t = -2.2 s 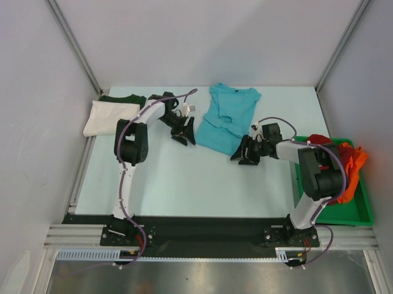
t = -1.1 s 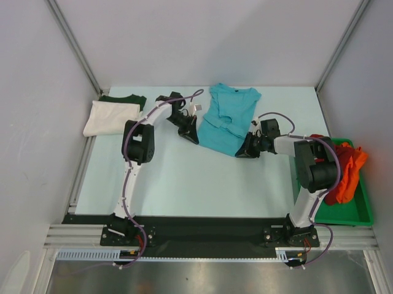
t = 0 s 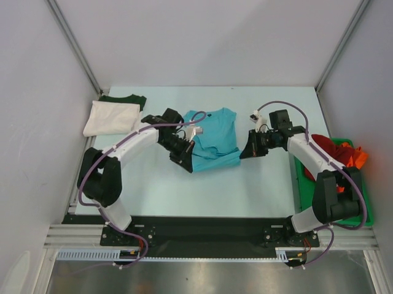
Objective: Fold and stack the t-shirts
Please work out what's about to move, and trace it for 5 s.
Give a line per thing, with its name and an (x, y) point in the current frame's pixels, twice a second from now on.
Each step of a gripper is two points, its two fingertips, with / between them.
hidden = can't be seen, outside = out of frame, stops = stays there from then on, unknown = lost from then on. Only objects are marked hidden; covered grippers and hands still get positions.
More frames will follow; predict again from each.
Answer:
teal t-shirt: (212, 140) (212, 139) (212, 136) (211, 126) (211, 126) (211, 126) (213, 126) (194, 128) (159, 129) (151, 121) (148, 116)
robot's left gripper: (192, 171)/(192, 171) (187, 167)/(187, 167) (190, 139)/(190, 139) (179, 110)/(189, 113) (174, 124)/(183, 123) (188, 128)/(195, 126) (198, 130)/(199, 130) (176, 132)/(176, 132) (141, 126)/(141, 126) (134, 111)/(134, 111) (127, 104)/(127, 104)
robot's right gripper: (241, 157)/(241, 157) (239, 163)/(239, 163) (235, 138)/(235, 138) (231, 111)/(237, 110) (224, 125)/(229, 125) (229, 129)/(233, 129) (230, 129)/(235, 129) (248, 115)/(255, 114) (248, 132)/(254, 131) (253, 132)/(260, 132) (258, 136)/(265, 137)

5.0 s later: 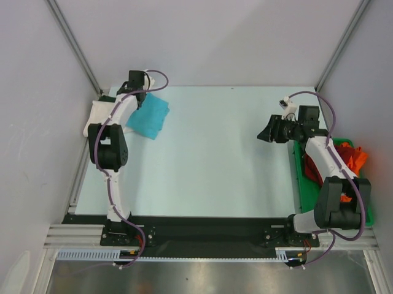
teal t-shirt: (147, 116) (138, 115) (126, 110) (128, 112) (126, 106) (120, 102) (115, 105) (112, 108) stops
robot's left gripper: (127, 104)/(127, 104) (117, 105)/(117, 105) (105, 97)/(105, 97) (113, 99)/(113, 99) (114, 91)/(114, 91) (110, 85)/(110, 85) (97, 96)/(97, 96) (89, 96)/(98, 101) (107, 86)/(122, 95) (144, 98)/(164, 102) (177, 109)/(196, 115)
robot's right gripper: (258, 136)/(265, 137) (259, 137)/(267, 137) (260, 140)/(267, 141) (260, 140)/(267, 141) (260, 141)/(267, 142) (260, 140)/(267, 141) (261, 140)/(268, 141) (261, 144)/(269, 145) (262, 144)/(272, 145) (252, 135)/(268, 135) (238, 130)/(258, 128)

